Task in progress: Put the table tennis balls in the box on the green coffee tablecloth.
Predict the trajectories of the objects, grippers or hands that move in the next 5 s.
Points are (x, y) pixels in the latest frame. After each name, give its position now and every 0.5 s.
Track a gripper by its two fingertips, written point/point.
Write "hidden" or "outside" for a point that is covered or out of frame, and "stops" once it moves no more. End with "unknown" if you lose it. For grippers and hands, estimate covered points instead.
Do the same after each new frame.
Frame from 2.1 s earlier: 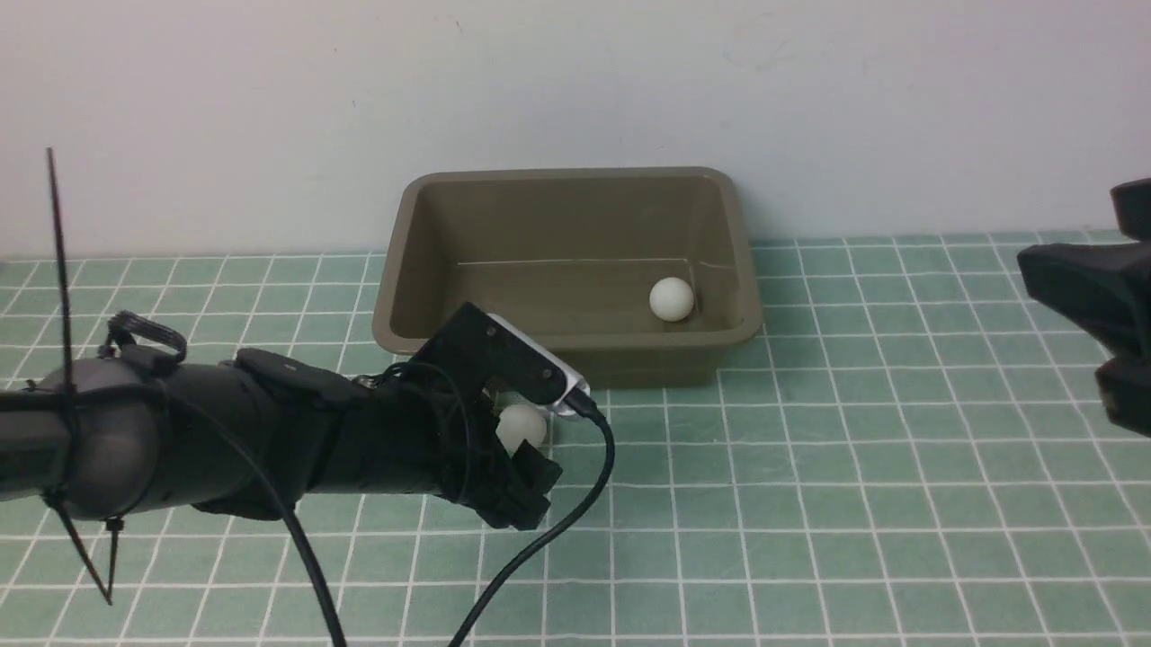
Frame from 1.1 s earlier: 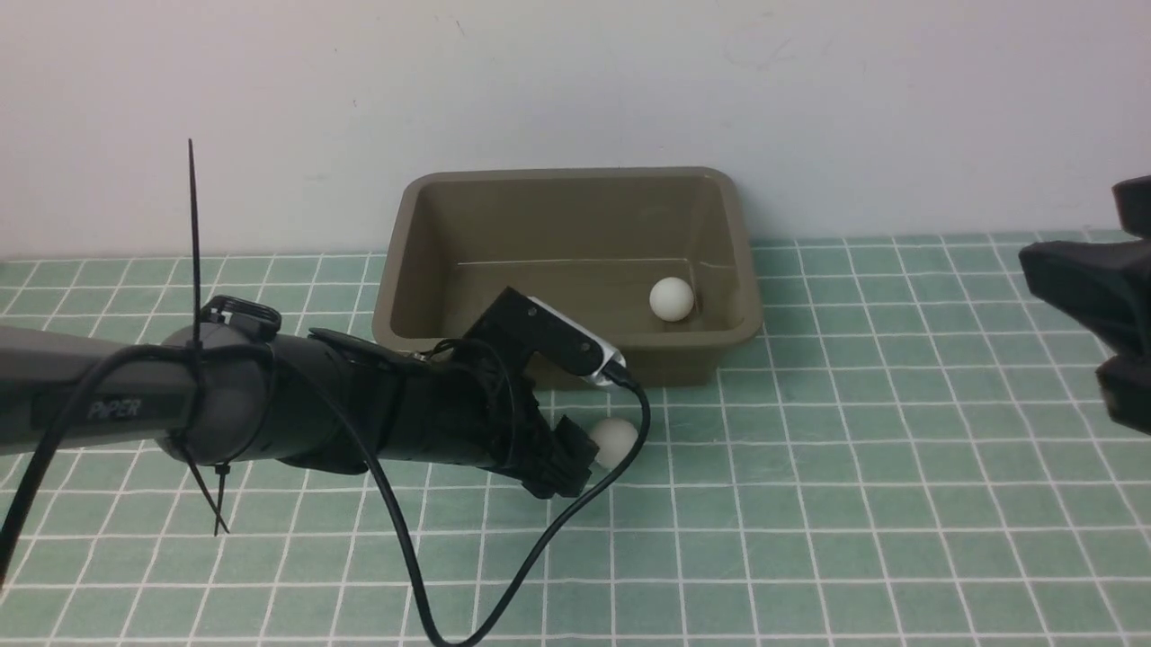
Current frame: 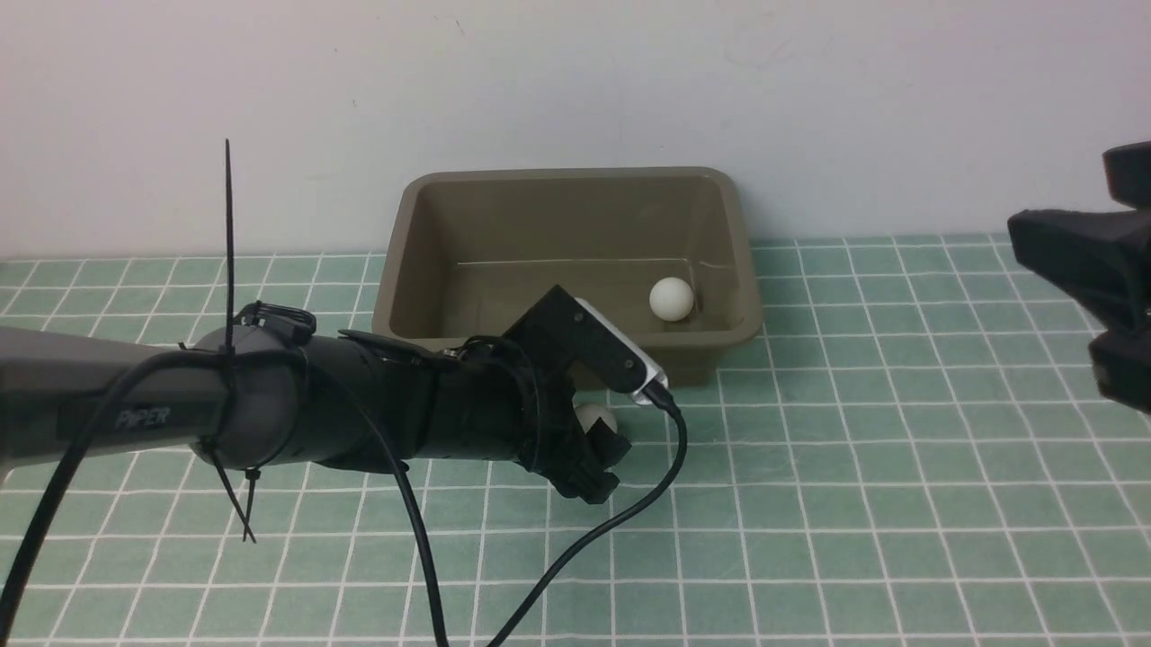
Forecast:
white table tennis ball: (595, 428) (592, 425) (610, 420) (621, 391) (602, 292) (552, 270) (530, 341) (514, 349) stops
robot's left gripper: (579, 404)/(623, 449) (584, 406)/(626, 452) (588, 419)/(615, 448) (669, 386)/(697, 417) (560, 236)/(588, 266) (500, 145)/(556, 188) (418, 174)/(470, 200) (465, 351)/(487, 374) (377, 365)/(423, 395) (400, 382)/(450, 402) (402, 370)/(452, 393)
robot's right gripper: (1030, 232)/(1110, 179) (1029, 229)/(1109, 176) (1024, 219)/(1104, 166) (1026, 203)/(1107, 149) (1026, 202)/(1107, 148) (1023, 204)/(1104, 151) (1022, 202)/(1104, 149) (1023, 200)/(1104, 147) (1024, 199)/(1106, 145) (1031, 192)/(1114, 137) (1038, 186)/(1121, 129)

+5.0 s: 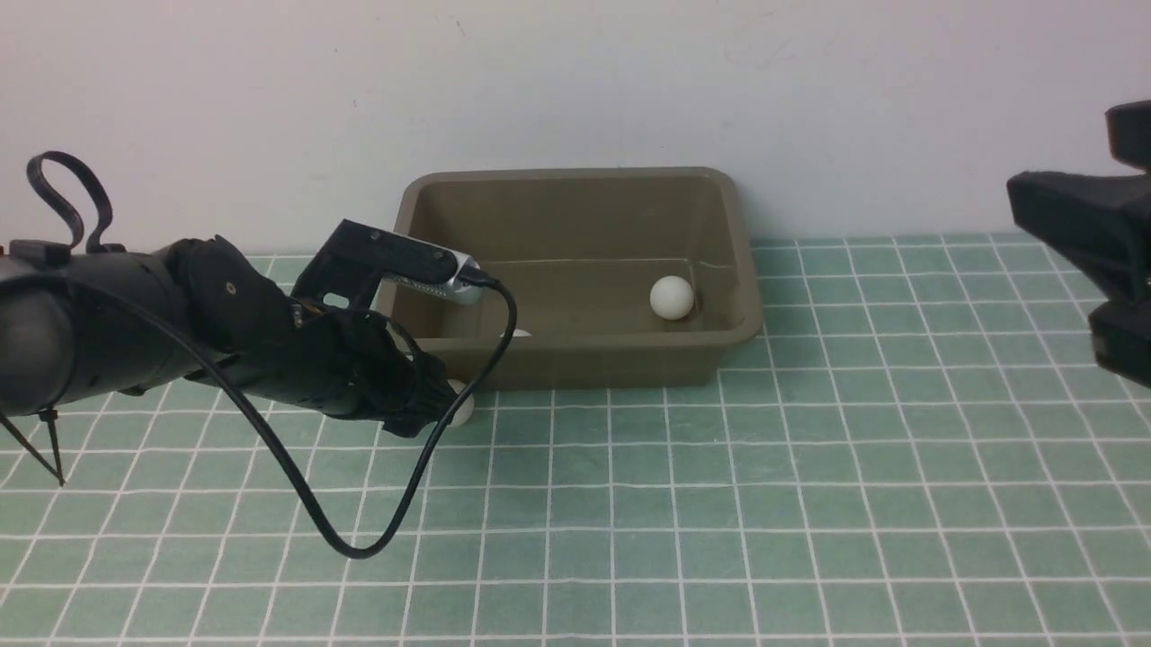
robot's left gripper: (402, 374)/(452, 396) (279, 258)/(337, 291) (282, 258)/(327, 296) (350, 304)/(381, 349) (372, 378)/(396, 416) (373, 344)/(401, 381) (382, 377)/(408, 413) (383, 376)/(407, 413) (385, 381)/(401, 408) (383, 378)/(401, 407) (384, 386)/(405, 421)
robot's right gripper: (1038, 186)/(1121, 129) (1041, 183)/(1126, 124) (1049, 175)/(1135, 115) (1050, 174)/(1136, 114) (1051, 173)/(1137, 113) (1051, 173)/(1137, 113) (1051, 173)/(1137, 113) (1051, 173)/(1137, 113) (1051, 173)/(1137, 113) (1057, 168)/(1144, 106) (1057, 167)/(1144, 105)

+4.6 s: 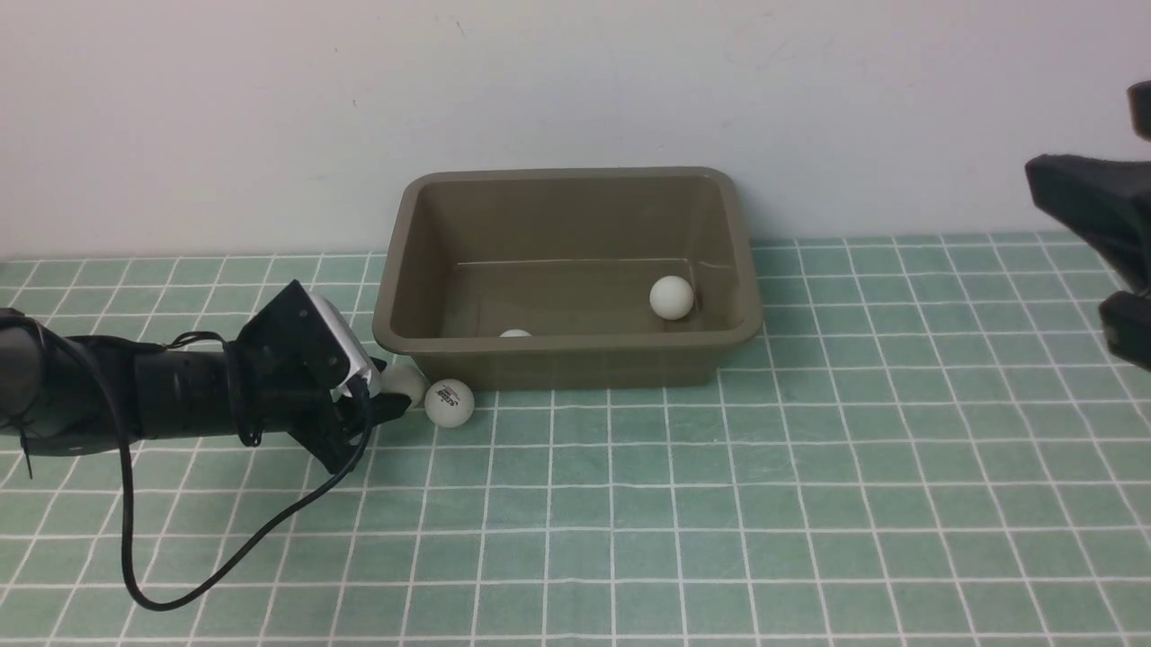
white table tennis ball: (514, 349) (514, 349) (516, 349) (520, 351) (525, 352) (567, 351) (615, 349) hidden hidden (640, 352) (625, 350)
white table tennis ball: (403, 386) (402, 385) (393, 370) (376, 338) (358, 306) (396, 319) (443, 339) (463, 329) (468, 312) (471, 311) (471, 320)
robot's left gripper: (381, 376)/(401, 409) (384, 386)/(406, 420) (386, 384)/(404, 413) (347, 337)/(368, 366) (358, 263)/(382, 294) (394, 270)/(415, 303) (415, 251)/(445, 298) (297, 182)/(344, 216) (310, 267)/(353, 292) (345, 413)/(384, 429) (371, 403)/(415, 424)
robot's right gripper: (1057, 167)/(1144, 106) (1057, 167)/(1144, 105) (1057, 167)/(1144, 105) (1046, 146)/(1133, 82) (1046, 146)/(1133, 82) (1045, 145)/(1133, 82) (1045, 144)/(1133, 81) (1045, 144)/(1133, 81) (1045, 144)/(1133, 81) (1047, 142)/(1136, 77) (1051, 139)/(1139, 73)

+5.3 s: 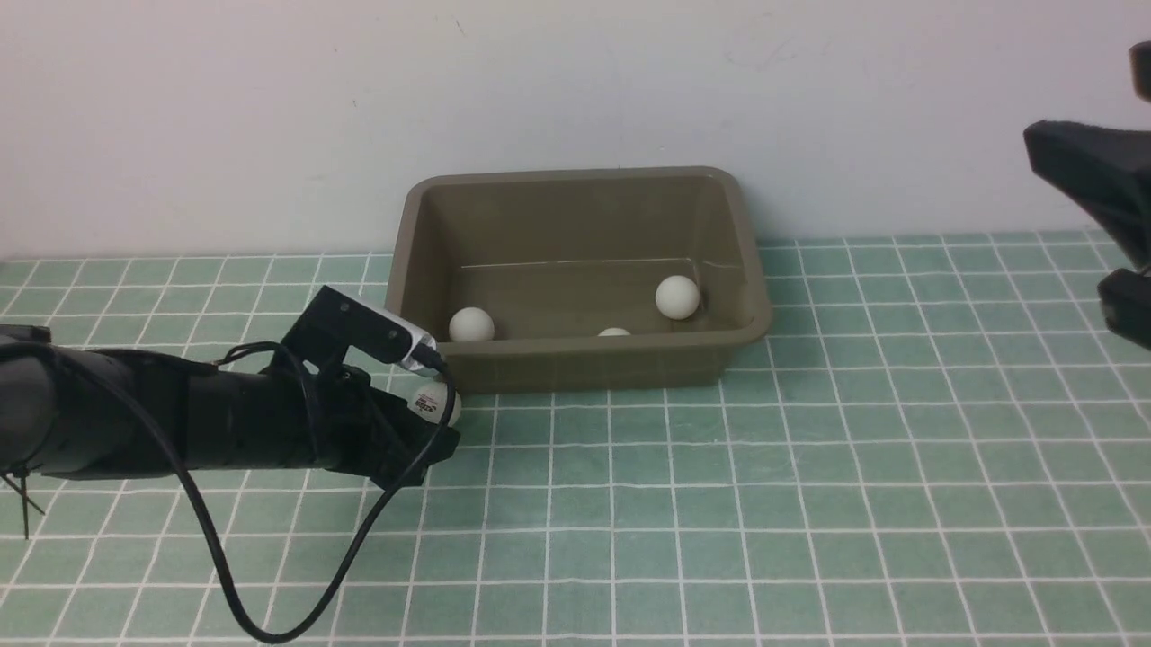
white table tennis ball: (471, 327) (473, 322) (474, 320) (475, 318) (477, 316) (477, 316) (477, 316) (477, 316) (465, 303) (472, 295) (474, 317)
white table tennis ball with logo: (435, 406) (437, 406) (438, 404) (439, 403) (441, 401) (449, 408) (460, 364) (467, 267) (484, 348) (534, 349) (571, 347)
robot's left gripper: (407, 414)/(449, 442) (401, 381)/(443, 409) (409, 360)/(451, 390) (419, 391)/(459, 420) (429, 396)/(458, 420) (439, 399)/(465, 418) (456, 362)/(483, 383) (441, 250)/(467, 278) (432, 218)/(472, 249) (333, 196)/(370, 217) (278, 239)/(301, 272)
robot's right gripper: (1051, 139)/(1139, 73) (1051, 138)/(1140, 72) (1051, 138)/(1140, 72) (1051, 137)/(1140, 71) (1048, 132)/(1137, 66) (1044, 125)/(1133, 58) (1042, 122)/(1132, 55) (1036, 128)/(1125, 63) (1036, 128)/(1124, 63) (1036, 128)/(1124, 63) (1025, 138)/(1111, 77)

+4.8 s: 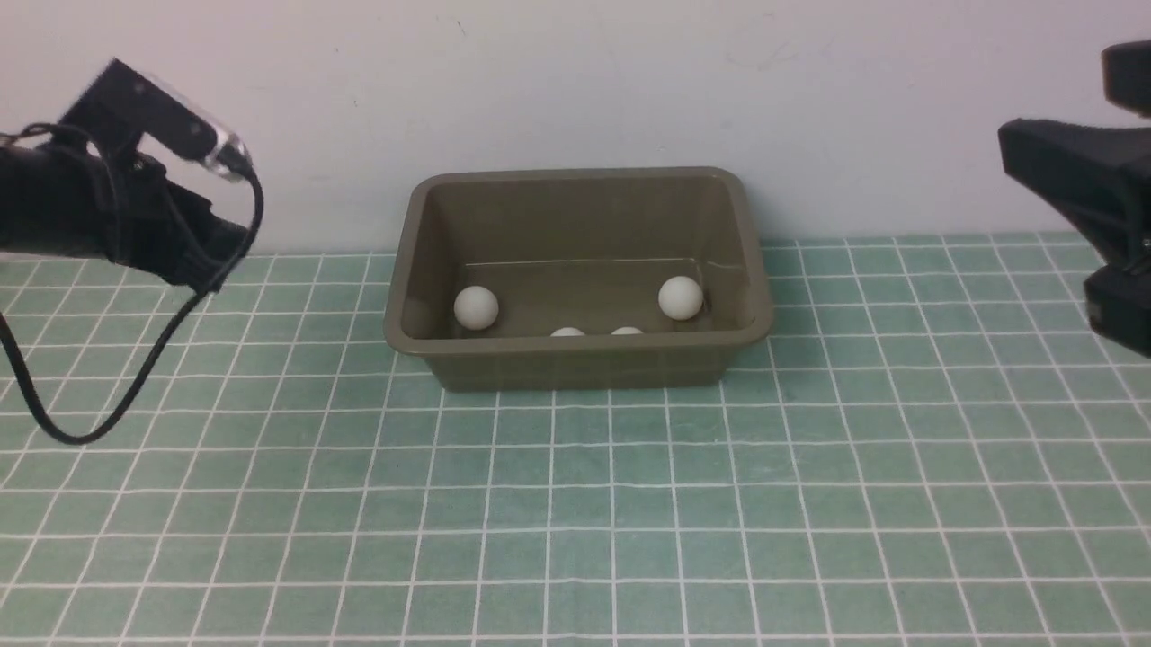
white table tennis ball: (626, 347) (628, 347) (628, 347) (628, 347) (628, 347) (630, 347) (632, 347) (642, 347) (652, 347) (644, 347) (642, 347)
white table tennis ball: (475, 307) (473, 336) hidden hidden hidden hidden hidden (535, 352) (530, 355) (518, 355) (513, 354)
white table tennis ball with logo: (567, 347) (581, 347) (581, 347) (581, 347) (581, 347) (583, 347) (584, 347) (589, 347) stops
robot's left gripper: (211, 207)/(247, 233) (326, 255)/(346, 288) (342, 278)/(365, 317) (361, 288)/(384, 324) (402, 298)/(424, 334) (376, 297)/(395, 322) (435, 222)/(451, 247) (458, 161)/(502, 208) outside outside outside
robot's right gripper: (1025, 138)/(1111, 77) (1027, 146)/(1113, 85) (1022, 150)/(1107, 90) (1020, 151)/(1105, 92) (1020, 150)/(1105, 90) (1020, 153)/(1104, 94) (1015, 156)/(1099, 98) (1067, 99)/outside outside outside outside

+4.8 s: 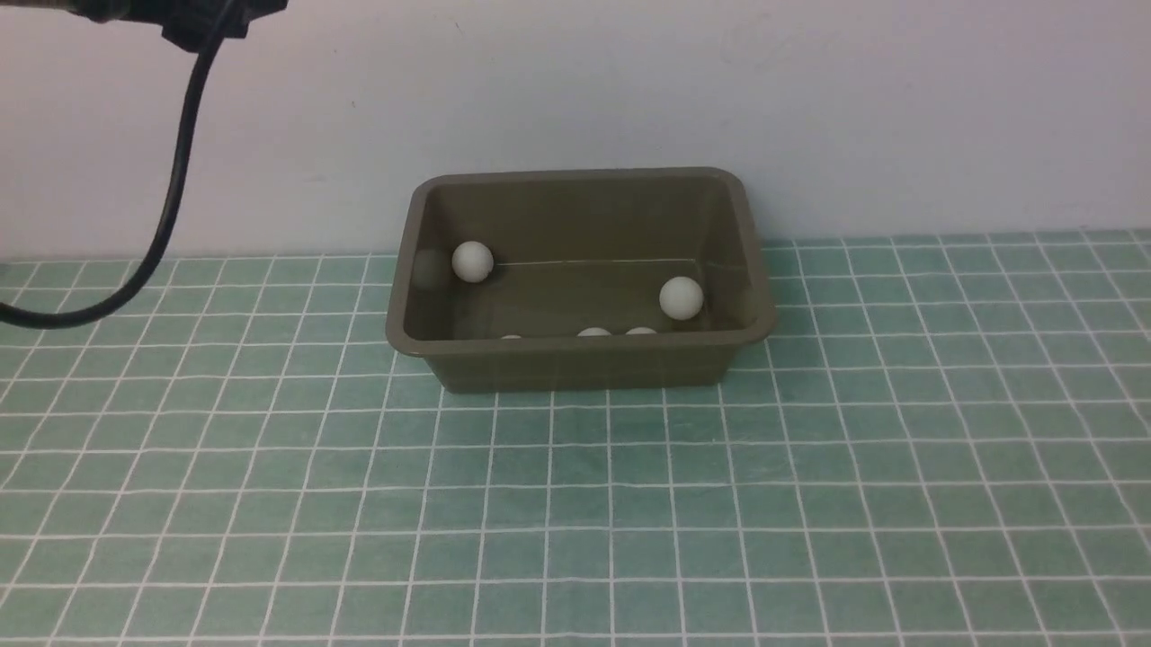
robot's right gripper: outside outside outside outside outside outside outside outside (1144, 632)/outside outside outside

